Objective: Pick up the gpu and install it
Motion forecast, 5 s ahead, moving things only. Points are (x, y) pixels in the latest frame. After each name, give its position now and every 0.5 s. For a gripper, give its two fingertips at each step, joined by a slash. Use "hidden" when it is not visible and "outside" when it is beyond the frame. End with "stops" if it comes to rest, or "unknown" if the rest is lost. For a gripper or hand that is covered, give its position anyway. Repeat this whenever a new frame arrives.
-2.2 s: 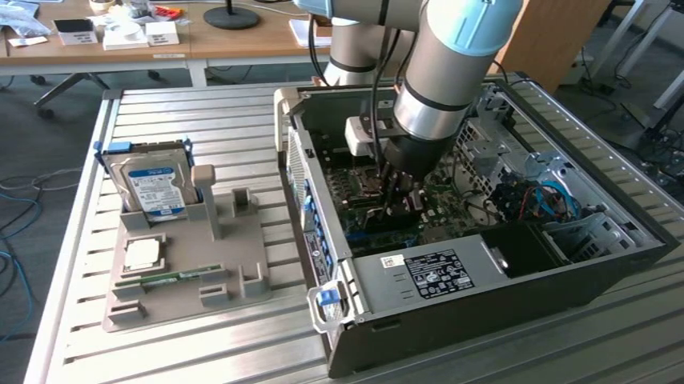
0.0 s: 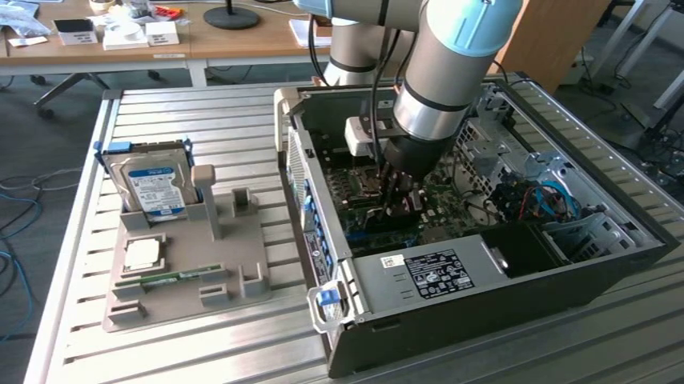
gripper: (383, 210)/(386, 219) (383, 210)/(386, 219) (382, 207)/(387, 223) (381, 205)/(388, 224) (383, 200)/(390, 219) (384, 193)/(392, 212) (386, 186)/(393, 205) stops

